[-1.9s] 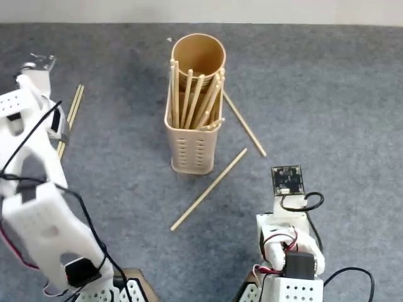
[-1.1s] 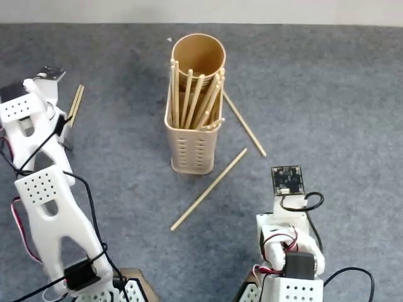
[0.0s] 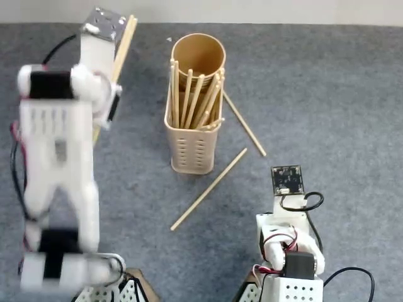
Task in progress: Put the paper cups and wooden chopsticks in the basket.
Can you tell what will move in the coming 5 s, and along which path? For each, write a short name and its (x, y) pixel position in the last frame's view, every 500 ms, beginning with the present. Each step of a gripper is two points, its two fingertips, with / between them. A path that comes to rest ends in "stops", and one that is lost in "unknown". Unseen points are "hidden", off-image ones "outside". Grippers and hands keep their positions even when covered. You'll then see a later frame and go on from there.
wooden chopstick: (111, 84) (142, 71) (191, 67) (182, 71) (168, 87) (178, 115) stops
wooden chopstick: (114, 86) (145, 72) (194, 68) (188, 72) (178, 90) (180, 113) stops
left gripper: (106, 96)/(111, 98) (143, 64)/(152, 65) (190, 66)/(197, 68) (177, 86)/(188, 89) (152, 85)/(175, 88) (105, 101)/(131, 99) (102, 139)/(123, 137) (102, 159)/(121, 156) (105, 163)/(124, 161) (110, 165)/(128, 164) (112, 166)/(131, 165)
right gripper: (268, 229)/(278, 228) (268, 229)/(278, 228) (268, 229)/(278, 228) (268, 229)/(278, 228) (268, 229)/(278, 228) (268, 229)/(278, 228) (266, 229)/(276, 228) (258, 228)/(268, 226) (245, 218)/(256, 215) (234, 201)/(244, 201) (224, 177)/(239, 182)

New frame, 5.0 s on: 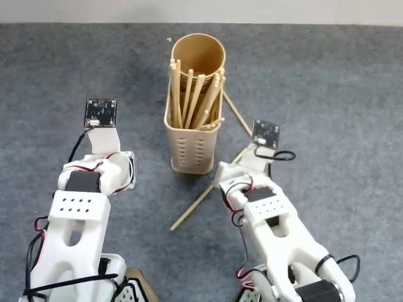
wooden chopstick: (209, 189) (209, 189) (209, 189) hidden hidden hidden hidden hidden hidden hidden (248, 125)
wooden chopstick: (242, 121) (242, 121) (242, 121) (245, 119) (247, 117) (249, 115) (249, 115) (248, 116) (249, 118) (245, 118) (244, 117)
right gripper: (224, 177)/(239, 182) (217, 171)/(237, 180) (216, 176)/(236, 184) (231, 158)/(249, 161) (245, 141)/(262, 137) (255, 125)/(270, 116) (254, 129)/(268, 119) (253, 131)/(267, 121) (249, 132)/(264, 124) (245, 140)/(260, 133) (248, 141)/(258, 137)

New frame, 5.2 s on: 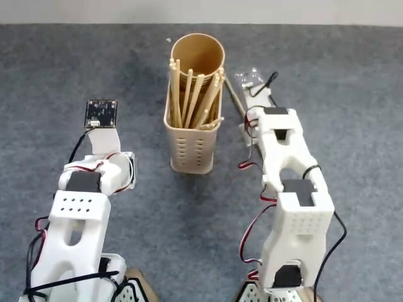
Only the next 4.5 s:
wooden chopstick: (248, 125) (285, 98) (234, 53) (218, 65) (206, 83) (204, 120) stops
wooden chopstick: (244, 116) (283, 81) (234, 47) (218, 59) (203, 78) (193, 116) stops
left gripper: (112, 167)/(131, 166) (112, 167)/(131, 166) (112, 167)/(131, 166) (113, 168)/(132, 168) (114, 170)/(133, 169) (112, 168)/(131, 167) (104, 166)/(123, 165) (101, 188)/(119, 186) (97, 210)/(115, 207) (94, 228)/(111, 224)
right gripper: (252, 138)/(258, 136) (282, 101)/(288, 101) (229, 31)/(240, 28) (213, 60)/(223, 58) (202, 85)/(213, 83) (213, 110)/(229, 103) (239, 165)/(246, 163) (261, 187)/(268, 187) (283, 210)/(291, 211) (301, 228)/(309, 230)

